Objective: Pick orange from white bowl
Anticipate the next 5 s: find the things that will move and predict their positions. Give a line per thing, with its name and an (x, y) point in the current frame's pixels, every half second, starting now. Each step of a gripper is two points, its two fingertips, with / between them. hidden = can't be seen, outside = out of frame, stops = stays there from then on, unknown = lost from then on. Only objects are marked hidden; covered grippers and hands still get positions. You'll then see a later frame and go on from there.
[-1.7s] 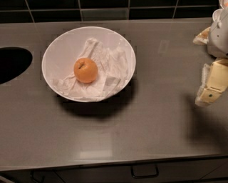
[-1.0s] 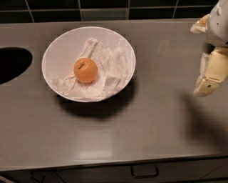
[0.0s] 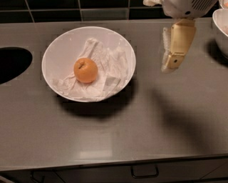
robot gripper: (144, 3)/(166, 71) (128, 14)/(150, 74) (111, 25)/(134, 78) (109, 24)/(132, 77) (101, 24)/(125, 76) (90, 24)/(116, 74) (78, 25)/(106, 72) (71, 27)/(100, 72) (73, 30)/(100, 75) (75, 34)/(101, 77) (75, 37)/(100, 78)

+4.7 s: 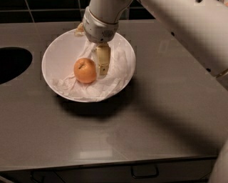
robot gripper: (76, 35)/(101, 78) (75, 39)/(100, 78) (74, 42)/(98, 79) (74, 45)/(98, 80) (74, 47)/(98, 81) (74, 48)/(97, 82) (74, 50)/(97, 82) (74, 51)/(98, 83) (74, 53)/(97, 84) (75, 56)/(95, 84) (76, 60)/(90, 81)

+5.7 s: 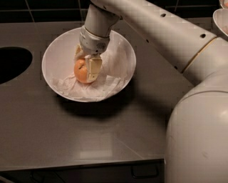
orange: (86, 71) (86, 71) (86, 71) (84, 69) (81, 68) (83, 75) (81, 78) stops
robot gripper: (76, 61)/(90, 81) (76, 61)/(90, 81) (76, 61)/(90, 81) (73, 59)/(89, 79) (69, 58)/(88, 77) (68, 57)/(75, 63) (64, 54)/(68, 55) (64, 54)/(68, 56) (63, 54)/(68, 56) (56, 40)/(79, 68) (49, 26)/(87, 73)

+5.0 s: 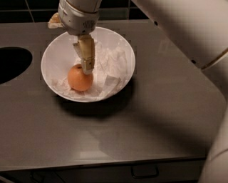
robot gripper: (49, 26)/(87, 73) (52, 30)/(89, 75) (55, 33)/(90, 77) (58, 37)/(91, 78) (61, 43)/(90, 80) (64, 48)/(89, 81) (65, 51)/(89, 83) (65, 53)/(89, 84) (66, 55)/(89, 85) (66, 57)/(89, 86) (67, 58)/(89, 87)

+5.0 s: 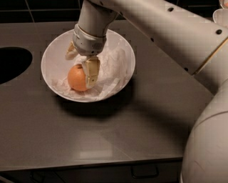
orange: (81, 78) (81, 78) (81, 78) (81, 78) (81, 78) (81, 78) (81, 78) (81, 78) (81, 78) (78, 75) (70, 65)
robot gripper: (67, 58)/(89, 87) (67, 60)/(89, 88) (68, 61)/(89, 89) (68, 62)/(90, 90) (68, 63)/(90, 91) (69, 65)/(89, 91) (71, 68)/(86, 90) (71, 68)/(86, 90) (71, 68)/(86, 90) (67, 65)/(84, 88) (57, 55)/(78, 80)

